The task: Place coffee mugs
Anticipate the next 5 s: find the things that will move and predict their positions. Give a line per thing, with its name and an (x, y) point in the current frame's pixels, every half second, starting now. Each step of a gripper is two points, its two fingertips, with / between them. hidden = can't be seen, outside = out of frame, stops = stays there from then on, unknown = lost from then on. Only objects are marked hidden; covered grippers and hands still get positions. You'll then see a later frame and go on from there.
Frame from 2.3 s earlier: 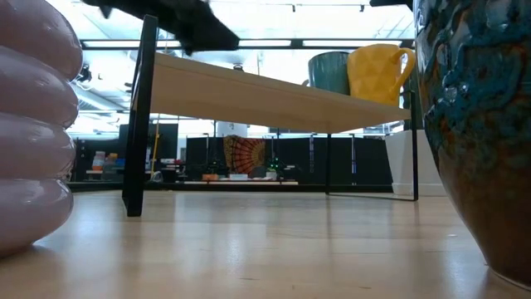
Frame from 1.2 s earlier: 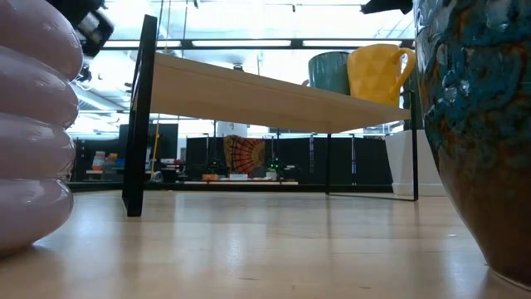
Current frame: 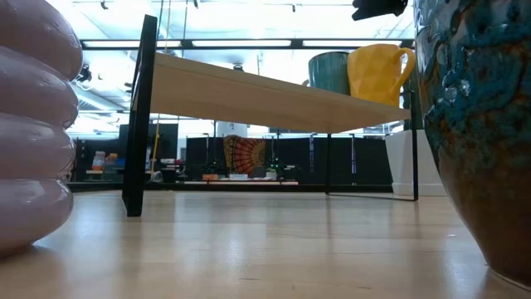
pink ribbed mug: (33, 126) (33, 126) (33, 126) (33, 126) (35, 122) (38, 115) (47, 54) (54, 5) hidden (195, 9) (252, 39)
robot's left gripper: outside outside outside outside outside outside outside outside outside (185, 3)/(184, 1) (235, 65)/(234, 65)
robot's right gripper: (352, 5)/(352, 17) (348, 7)/(348, 19) (347, 7)/(348, 18) (347, 4)/(347, 16) (347, 3)/(347, 15) (347, 3)/(347, 16) (349, 1)/(348, 16) outside/(348, 15) outside/(348, 13) outside/(349, 14) outside/(348, 16)

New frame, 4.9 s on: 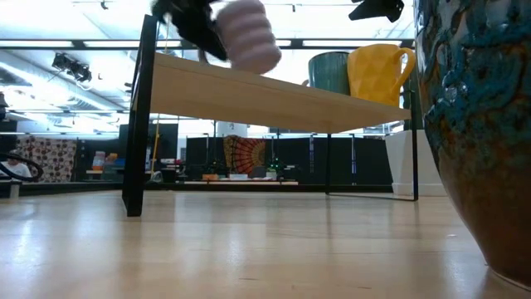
pink ribbed mug: (247, 37) (269, 44) (277, 54) (281, 64) (285, 72) (288, 74) (290, 76) stops
robot's left gripper: (228, 57)/(228, 57) (254, 63)/(254, 62) (258, 81)/(258, 80) (264, 92)/(263, 92) (266, 97)/(265, 97) (276, 95)/(271, 96) (276, 96)/(271, 99) (280, 93)/(275, 96) (283, 89)/(280, 93) (283, 85)/(280, 88) (287, 82)/(284, 84)

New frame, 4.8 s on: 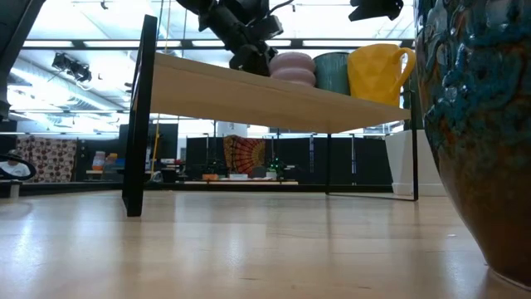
robot's left gripper: (285, 83)/(283, 85) (281, 85)/(278, 87) (269, 89)/(266, 91) (272, 86)/(270, 89) (264, 66)/(262, 69) (238, 72)/(235, 69) (185, 28)/(181, 18) outside outside outside outside

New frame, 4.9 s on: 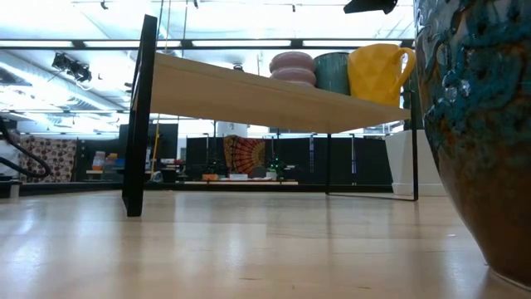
light blue mug: hidden hidden hidden hidden hidden hidden (95, 26) (157, 26) (209, 31) (222, 55) (228, 61)
robot's left gripper: outside outside outside outside outside outside (75, 16)/(74, 15) (152, 28)/(151, 28) (198, 29)/(196, 30) (212, 58)/(211, 58) (217, 64)/(216, 65)
robot's right gripper: outside/(343, 10) outside/(342, 7) outside/(342, 7) outside/(341, 6) outside/(342, 7) outside/(345, 11) (348, 2)/(348, 19) (340, 16)/(340, 31) stops

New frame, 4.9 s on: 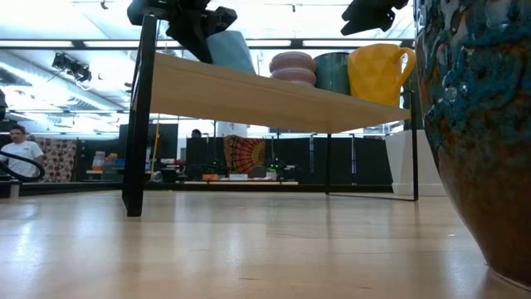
light blue mug: (228, 61) (229, 61) (228, 61) (228, 61) (230, 61) (237, 63) (244, 65) (246, 67) stops
robot's left gripper: (217, 65)/(216, 65) (217, 65)/(216, 65) (218, 64)/(216, 64) (217, 63)/(215, 63) (220, 62)/(215, 62) (228, 59)/(221, 58) (240, 59)/(231, 59) (247, 68)/(239, 69) (249, 66)/(242, 68) (249, 55)/(241, 58) (245, 40)/(238, 43)

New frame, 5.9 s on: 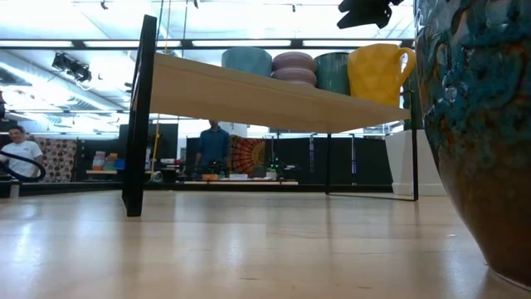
teal and brown glazed mug: (483, 133) (483, 133) (483, 133) (483, 133) (483, 133) (483, 133) (483, 133) (483, 133) (481, 132) (475, 131) (470, 130)
robot's left gripper: outside (217, 2)/outside (192, 21)/(188, 16) (183, 38)/(176, 32) (183, 40)/(177, 34) (182, 48)/(175, 42) (179, 60)/(171, 54) (180, 57)/(172, 51) stops
robot's right gripper: (337, 9)/(337, 25) outside/(340, 2) outside/(342, 13) outside/(383, 24) outside/(425, 19) outside outside outside outside outside outside

